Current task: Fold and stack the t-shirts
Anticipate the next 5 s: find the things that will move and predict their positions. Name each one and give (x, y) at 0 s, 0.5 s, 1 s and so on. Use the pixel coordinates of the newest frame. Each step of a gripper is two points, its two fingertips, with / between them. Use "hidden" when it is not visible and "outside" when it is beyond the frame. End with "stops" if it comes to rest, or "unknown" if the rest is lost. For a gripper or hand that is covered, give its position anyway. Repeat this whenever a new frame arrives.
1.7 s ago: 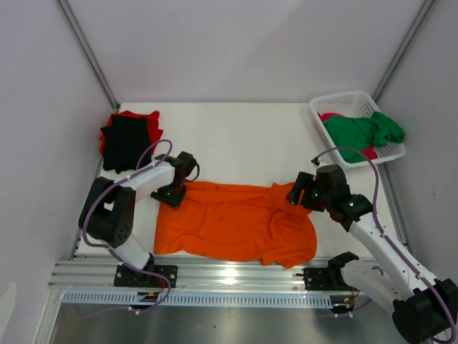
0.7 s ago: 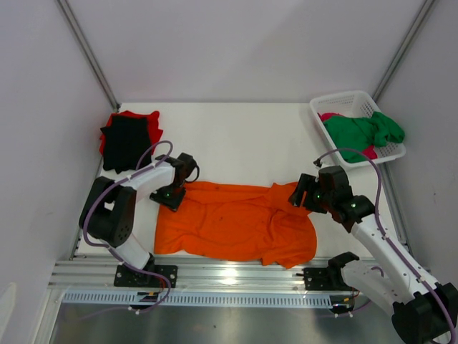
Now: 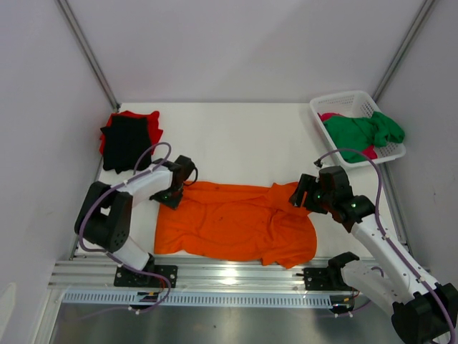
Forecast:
orange t-shirt: (237, 221) (237, 221) (237, 221) (237, 221) (237, 221) (237, 221) (237, 221) (236, 221) (231, 217) stops
robot's left gripper: (172, 208)/(172, 206) (168, 216)/(174, 201) (169, 217)/(175, 202) (173, 207)/(179, 192) (171, 211)/(177, 196) (173, 209)/(179, 195) (178, 200)/(178, 200) (180, 180)/(180, 180) (181, 147)/(181, 147) (185, 149)/(185, 149) (177, 157)/(177, 157)
robot's right gripper: (290, 200)/(306, 204) (289, 199)/(305, 203) (289, 199)/(305, 203) (289, 199)/(305, 203) (289, 200)/(305, 204) (290, 201)/(306, 206) (290, 202)/(306, 206) (289, 199)/(305, 204) (287, 193)/(303, 198) (291, 190)/(304, 200) (301, 181)/(313, 194)

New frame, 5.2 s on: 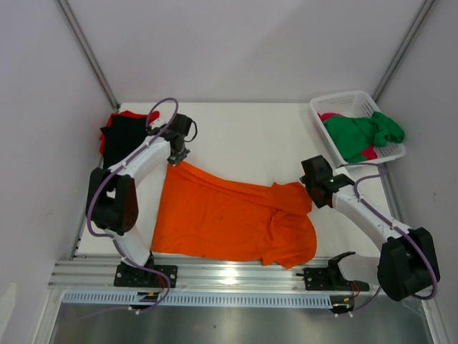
robot's left gripper: (177, 160)/(177, 160) (173, 165)/(173, 165) (164, 163)/(164, 163) (162, 166)/(162, 166) (163, 168)/(163, 168) (163, 168)/(163, 168) (163, 168)/(163, 168) (163, 169)/(163, 169) (168, 166)/(168, 166) (175, 156)/(175, 156) (181, 148)/(181, 148)
robot's right gripper: (308, 182)/(317, 197) (310, 187)/(318, 203) (307, 190)/(314, 205) (302, 185)/(309, 198) (302, 186)/(307, 196) (301, 189)/(306, 198) (301, 193)/(306, 201) (301, 197)/(301, 197) (301, 191)/(301, 191) (298, 174)/(298, 174) (294, 165)/(294, 165)

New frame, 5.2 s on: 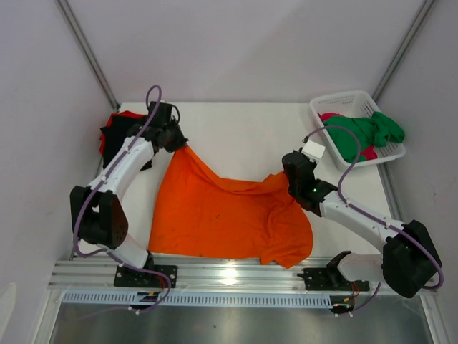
orange t-shirt: (226, 215) (225, 209) (226, 197) (227, 185) (228, 183) (229, 156) (222, 160) (226, 177) (249, 168) (237, 158) (226, 177)
robot's left gripper: (186, 144)/(186, 144) (187, 133)/(187, 133) (183, 122)/(183, 122) (177, 102)/(177, 102) (180, 109)/(180, 109) (155, 80)/(155, 80) (111, 102)/(111, 102) (144, 81)/(144, 81) (189, 120)/(189, 120) (151, 75)/(151, 75) (131, 123)/(131, 123)
robot's right gripper: (296, 160)/(296, 160) (297, 159)/(297, 159) (299, 153)/(299, 153) (300, 149)/(300, 149) (301, 145)/(301, 145) (314, 124)/(314, 124) (354, 114)/(354, 114) (330, 98)/(330, 98) (308, 103)/(308, 103) (306, 114)/(306, 114) (336, 132)/(336, 132)

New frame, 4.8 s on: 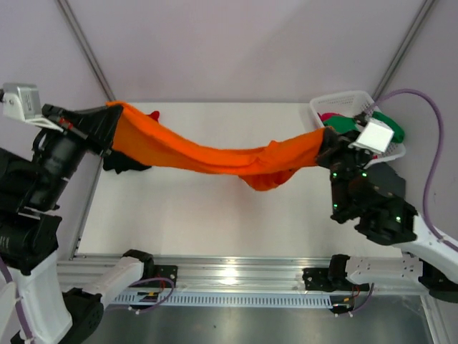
orange t-shirt: (220, 154) (233, 203) (238, 209) (236, 212) (230, 201) (224, 195) stops
robot's left gripper: (121, 101)/(121, 101) (134, 128)/(134, 128) (178, 151)/(178, 151) (185, 143)/(185, 143) (193, 127)/(193, 127) (176, 127)/(176, 127) (169, 134)/(189, 124) (169, 131)/(190, 121) (172, 135)/(193, 127) stops
robot's right gripper: (326, 128)/(326, 128) (326, 127)/(326, 127) (318, 147)/(318, 147) (314, 163)/(314, 163) (305, 153)/(305, 153) (291, 146)/(291, 146) (287, 154)/(300, 156) (303, 146)/(318, 152) (291, 199)/(305, 206) (285, 213)/(298, 220) (279, 215)/(292, 221)

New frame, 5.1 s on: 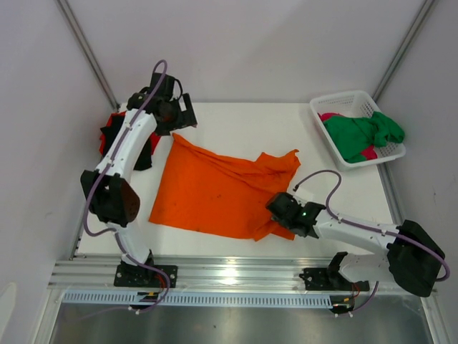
robot's left gripper: (171, 133)/(195, 125) (168, 131)/(193, 124) (163, 115)/(188, 108) (162, 113)/(188, 106) (164, 111)/(190, 103) (163, 108)/(188, 100) (163, 112)/(187, 103) (164, 112)/(188, 103) (158, 108)/(182, 99) (153, 107)/(177, 96) (151, 105)/(174, 94)
robot's right gripper: (277, 214)/(290, 221) (279, 212)/(292, 219) (279, 214)/(292, 220) (288, 226)/(301, 234) (290, 215)/(304, 224) (272, 208)/(287, 215) (269, 221)/(284, 227) (277, 227)/(292, 235) (273, 228)/(287, 233) (281, 236)/(296, 242) (291, 240)/(306, 248)

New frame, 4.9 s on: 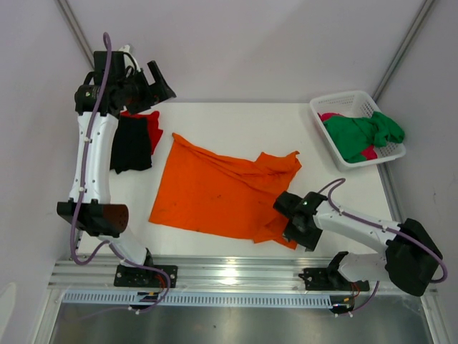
robot's left gripper: (151, 105)/(174, 94) (151, 105)/(174, 94) (146, 105)/(168, 93) (146, 104)/(167, 91) (148, 105)/(169, 91) (149, 106)/(170, 93) (153, 117)/(173, 104) (164, 126)/(184, 114) (200, 145)/(221, 138) (211, 158)/(233, 153) (202, 164)/(225, 160)
robot's right gripper: (290, 242)/(305, 249) (279, 226)/(295, 233) (269, 227)/(285, 232) (269, 235)/(285, 241) (267, 248)/(282, 256) (267, 254)/(282, 263) (274, 241)/(291, 248) (270, 209)/(287, 215) (261, 178)/(278, 183) (257, 159)/(273, 165) (285, 155)/(297, 165)

